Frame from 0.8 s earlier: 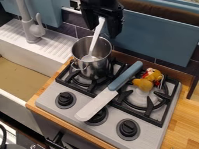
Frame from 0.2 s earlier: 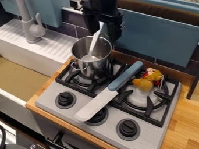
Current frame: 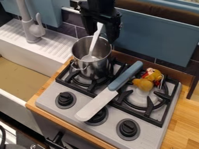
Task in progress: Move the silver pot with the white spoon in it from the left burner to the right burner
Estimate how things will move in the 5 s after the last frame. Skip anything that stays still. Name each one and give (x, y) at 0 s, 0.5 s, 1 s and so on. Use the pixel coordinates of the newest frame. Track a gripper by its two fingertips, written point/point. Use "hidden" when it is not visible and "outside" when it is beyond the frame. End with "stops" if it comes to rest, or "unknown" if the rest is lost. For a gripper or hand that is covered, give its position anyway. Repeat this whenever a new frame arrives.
silver pot: (92, 58) (92, 58) (92, 58) (92, 58) (90, 58) (87, 57) (82, 51) (90, 54) (115, 71) (132, 88) (135, 95)
white spoon: (93, 44) (93, 44) (93, 44) (93, 44) (90, 43) (86, 41) (80, 35) (88, 35) (113, 52) (129, 69) (133, 77)
black robot gripper: (90, 35)/(111, 44) (86, 48)/(106, 58) (88, 55)/(108, 67) (90, 61)/(108, 73) (95, 63)/(105, 69) (98, 61)/(101, 64) (97, 52)/(100, 54) (109, 55)/(112, 57) (135, 73)/(139, 76) (150, 91)/(154, 94) (152, 100)/(157, 104)

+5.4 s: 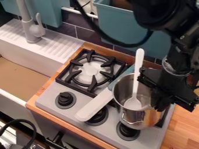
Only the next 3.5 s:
black robot gripper: (155, 108)/(160, 111) (149, 107)/(162, 116) (142, 103)/(168, 119) (135, 93)/(165, 108) (125, 79)/(156, 91) (113, 68)/(142, 77) (99, 57)/(126, 65) (87, 52)/(111, 58)

